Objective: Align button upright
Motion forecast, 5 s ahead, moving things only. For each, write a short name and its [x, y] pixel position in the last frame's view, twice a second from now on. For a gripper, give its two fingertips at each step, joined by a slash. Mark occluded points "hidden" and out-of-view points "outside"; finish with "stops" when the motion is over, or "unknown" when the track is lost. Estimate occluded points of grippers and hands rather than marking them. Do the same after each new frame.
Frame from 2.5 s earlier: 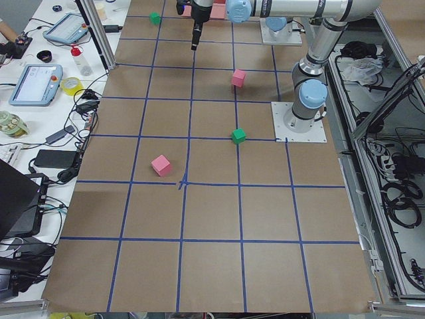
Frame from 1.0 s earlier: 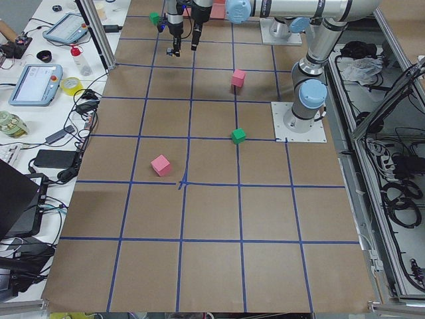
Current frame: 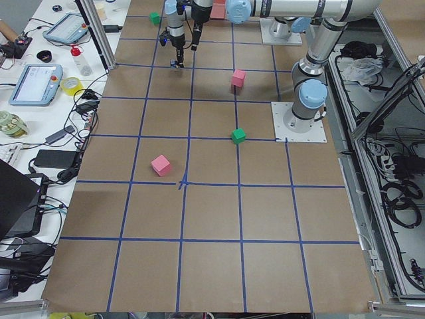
robot's left gripper: [194, 51]/[196, 38] [195, 52]/[197, 40] [195, 59]/[197, 47] [196, 71]/[198, 58] [201, 79]/[202, 67] [202, 78]/[203, 66] [196, 76]/[197, 66] [188, 73]/[189, 63] [184, 73]/[185, 63] [183, 74]/[184, 66] [183, 72]/[183, 67]
robot's right gripper: [184, 68]/[184, 64] [184, 70]/[185, 66] [184, 69]/[184, 63] [187, 55]/[187, 47] [191, 27]/[190, 19] [199, 4]/outside outside outside outside stops

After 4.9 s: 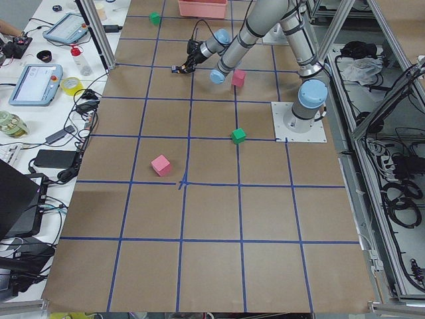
yellow-capped push button: [178, 69] [177, 66] [176, 63] [182, 60] [194, 58] hidden hidden hidden hidden [193, 61] [193, 61]
robot's left gripper: [183, 72]/[183, 67] [182, 68]/[182, 63] [179, 66]/[180, 61] [188, 59]/[187, 54] [200, 56]/[196, 51] [197, 54]/[192, 49] [196, 59]/[192, 55] [198, 61]/[192, 56] [194, 62]/[185, 51] [191, 58]/[187, 44] [194, 52]/[198, 38]

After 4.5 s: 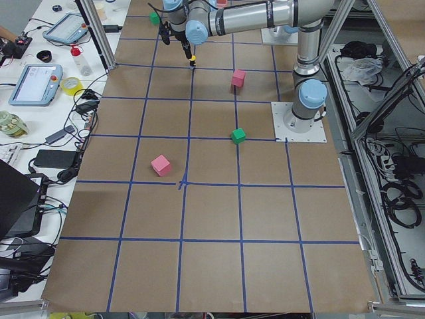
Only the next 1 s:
robot's left gripper: [191, 58]/[187, 44] [194, 52]/[198, 38] [195, 48]/[199, 36]

